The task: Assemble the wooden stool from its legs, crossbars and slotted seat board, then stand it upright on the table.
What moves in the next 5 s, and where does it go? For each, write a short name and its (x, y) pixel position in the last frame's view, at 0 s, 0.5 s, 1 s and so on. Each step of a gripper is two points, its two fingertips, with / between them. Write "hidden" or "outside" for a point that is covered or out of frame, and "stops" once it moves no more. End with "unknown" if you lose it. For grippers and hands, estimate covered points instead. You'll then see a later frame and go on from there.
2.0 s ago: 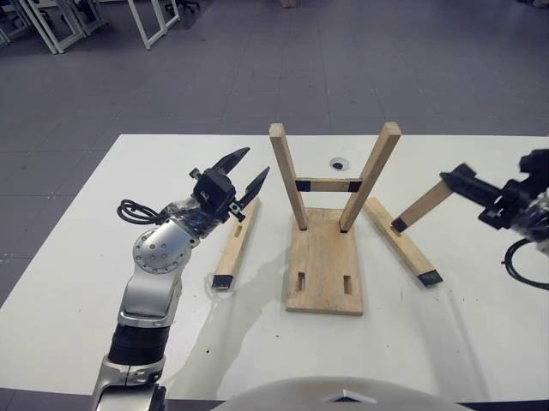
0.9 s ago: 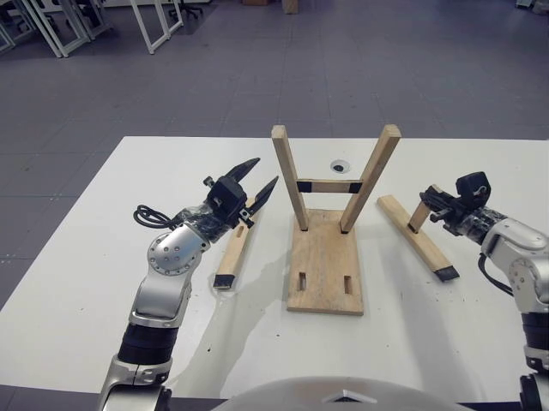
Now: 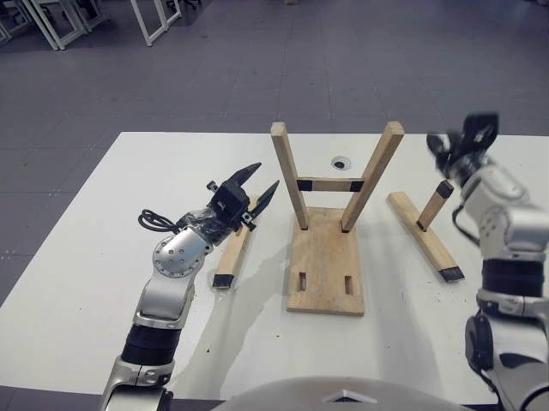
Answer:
short wooden crossbar with black ends: (435, 206) (436, 207) (434, 207) (485, 106) (512, 27) (445, 35) (379, 42) (327, 66) (330, 154) (335, 229) (348, 247)
slotted wooden leg with black tip: (425, 236) (425, 237) (424, 237) (449, 132) (454, 50) (383, 65) (312, 80) (258, 106) (269, 175) (281, 232) (294, 245)
left gripper: (262, 163)/(280, 180) (260, 169)/(278, 185) (257, 178)/(275, 193) (240, 141)/(261, 152) (231, 112)/(254, 119) (256, 112)/(274, 116) (281, 112)/(294, 113) (299, 124)/(310, 126) (295, 185)/(306, 197) (294, 236)/(305, 256) (304, 246)/(315, 269)
right gripper: (429, 134)/(452, 131) (473, 98)/(493, 101) (428, 250)/(455, 246) (443, 166)/(470, 165) (447, 104)/(472, 104) (403, 128)/(422, 120) (360, 153)/(372, 137) (326, 183)/(333, 161) (333, 239)/(339, 213) (342, 282)/(346, 253) (353, 277)/(358, 247)

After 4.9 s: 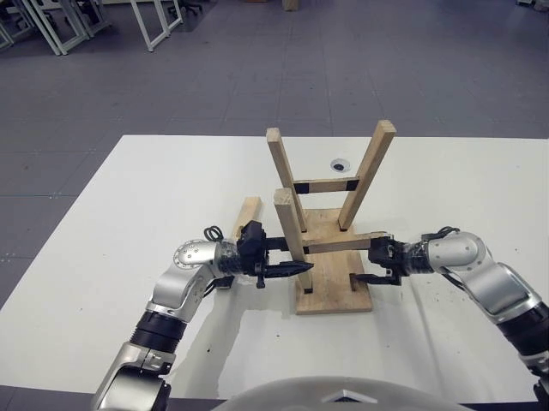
wooden stool seat with two fitted legs: (331, 226) (329, 223) (330, 223) (330, 223) (337, 221) (342, 219) stops
short wooden crossbar with black ends: (347, 243) (352, 260) (354, 259) (354, 259) (389, 250) (412, 243) (412, 243) (412, 243) (412, 243) (411, 243) (388, 249)
slotted wooden leg with black tip: (293, 241) (298, 262) (301, 261) (301, 261) (345, 263) (374, 265) (374, 265) (374, 265) (374, 265) (373, 264) (344, 255)
slotted wooden leg with black tip: (238, 242) (238, 242) (238, 242) (238, 242) (183, 133) (218, 39) (302, 42) (362, 68) (422, 84) (456, 128) (441, 215)
left gripper: (302, 243)/(314, 265) (312, 257)/(320, 283) (250, 240)/(267, 268) (230, 256)/(249, 267) (172, 175)/(196, 176) (206, 82)/(230, 87) (266, 84)/(289, 97) (294, 127)/(316, 146) (288, 168)/(305, 189) (277, 205)/(290, 220) (293, 228)/(304, 234)
right gripper: (353, 277)/(357, 247) (356, 279)/(360, 250) (356, 282)/(360, 252) (357, 281)/(362, 252) (384, 248)/(397, 226) (413, 148)/(428, 137) (393, 103)/(401, 96) (348, 113)/(346, 107) (362, 123)/(361, 116) (404, 163)/(408, 153) (410, 243)/(415, 230)

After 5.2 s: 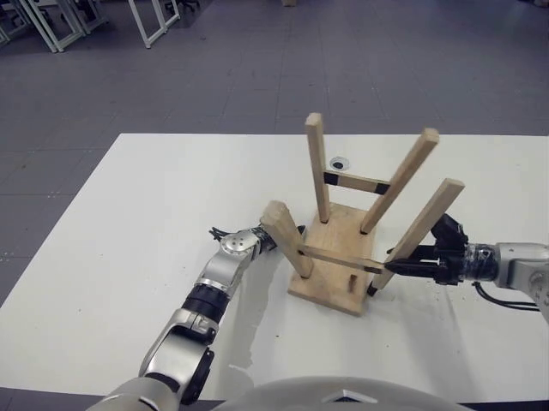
wooden stool seat with two fitted legs: (349, 223) (360, 224) (369, 220) (365, 219) (358, 218) (358, 218) (359, 219) (376, 210) (383, 202) (382, 199) (380, 197)
short wooden crossbar with black ends: (341, 259) (286, 219) (301, 218) (316, 229) (339, 243) (334, 241) (334, 241) (350, 228) (359, 216) stops
slotted wooden leg with black tip: (288, 239) (280, 183) (293, 183) (290, 197) (294, 218) (291, 214) (292, 214) (311, 201) (322, 190) stops
slotted wooden leg with black tip: (415, 237) (393, 235) (388, 229) (419, 219) (434, 205) (411, 222) (397, 235) (405, 237) (404, 232) (401, 227) (396, 224)
left gripper: (295, 222)/(305, 226) (262, 222)/(273, 226) (267, 245)/(284, 259) (259, 238)/(277, 251) (260, 233)/(278, 246) (261, 233)/(279, 246) (260, 233)/(279, 245) (258, 229)/(278, 241) (256, 108)/(288, 132) (364, 182)/(375, 215) (373, 183)/(381, 220)
right gripper: (383, 265)/(387, 252) (350, 268)/(355, 252) (350, 254)/(359, 243) (385, 248)/(393, 233) (389, 237)/(397, 220) (370, 252)/(377, 235) (359, 259)/(367, 245) (365, 255)/(386, 242) (367, 247)/(390, 236) (365, 242)/(383, 229) (366, 243)/(382, 225)

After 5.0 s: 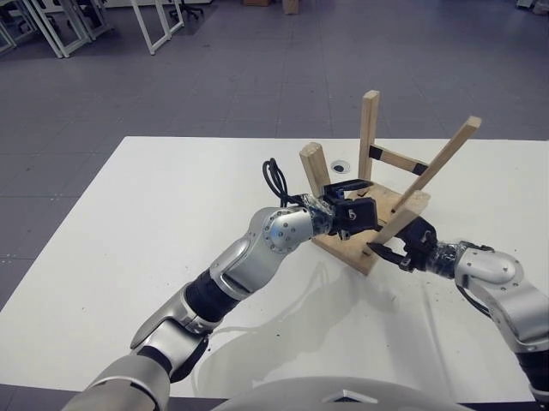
wooden stool seat with two fitted legs: (380, 197) (374, 192) (379, 198) (384, 204) (384, 204) (384, 204) (383, 209) (380, 215) (364, 224) (349, 233) (347, 234)
short wooden crossbar with black ends: (356, 213) (351, 208) (334, 198) (317, 187) (317, 187) (317, 187) (312, 187) (308, 189) (291, 204) (274, 219) (274, 220)
slotted wooden leg with black tip: (320, 188) (314, 184) (311, 174) (309, 164) (309, 164) (309, 164) (309, 163) (309, 166) (292, 199) (274, 232) (274, 233)
slotted wooden leg with black tip: (396, 224) (389, 219) (356, 218) (323, 218) (323, 218) (323, 218) (312, 216) (302, 215) (288, 206) (274, 197) (274, 199)
left gripper: (373, 183)/(381, 220) (353, 200)/(359, 231) (292, 116)/(317, 150) (231, 33)/(274, 69) (297, 152)/(311, 187) (321, 193)/(333, 218) (306, 193)/(309, 208) (294, 188)/(295, 205) (271, 177)/(273, 190) (248, 165)/(251, 176) (255, 246)/(261, 261)
right gripper: (366, 243)/(382, 225) (360, 239)/(376, 223) (337, 224)/(353, 200) (313, 209)/(329, 178) (457, 103)/(477, 78) (493, 158)/(509, 134) (469, 203)/(472, 176) (442, 214)/(451, 195) (423, 195)/(428, 181) (404, 176)/(406, 166) (429, 242)/(431, 226)

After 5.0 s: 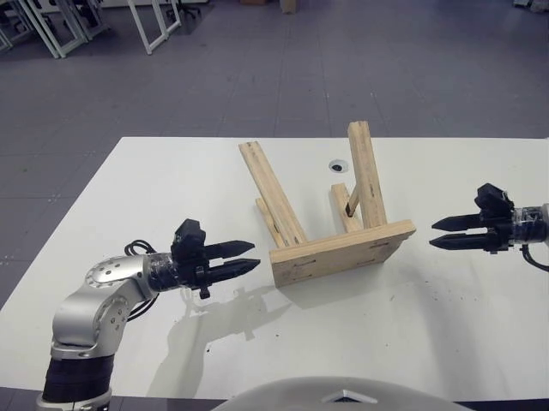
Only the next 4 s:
wooden stool seat with two fitted legs: (347, 234) (348, 233) (348, 206) (346, 159) (316, 127) (311, 132) (294, 137) (287, 140) (287, 140)
short wooden crossbar with black ends: (274, 220) (274, 219) (278, 196) (280, 163) (263, 147) (261, 153) (248, 158) (243, 160) (243, 160)
slotted wooden leg with black tip: (274, 233) (274, 232) (280, 220) (283, 185) (268, 134) (266, 138) (254, 142) (250, 144) (250, 145)
slotted wooden leg with black tip: (274, 199) (274, 198) (278, 167) (279, 139) (260, 171) (258, 179) (244, 183) (238, 186) (238, 187)
left gripper: (255, 246)/(261, 261) (269, 254)/(278, 279) (263, 224)/(269, 240) (250, 167)/(255, 171) (241, 118)/(239, 104) (230, 122)/(229, 107) (182, 136)/(172, 116) (189, 172)/(194, 162) (214, 202)/(239, 205)
right gripper: (429, 242)/(431, 226) (389, 250)/(397, 223) (410, 216)/(416, 197) (428, 155)/(436, 155) (369, 100)/(374, 114) (370, 106)/(374, 121) (392, 124)/(392, 143) (393, 168)/(408, 176) (386, 205)/(417, 201)

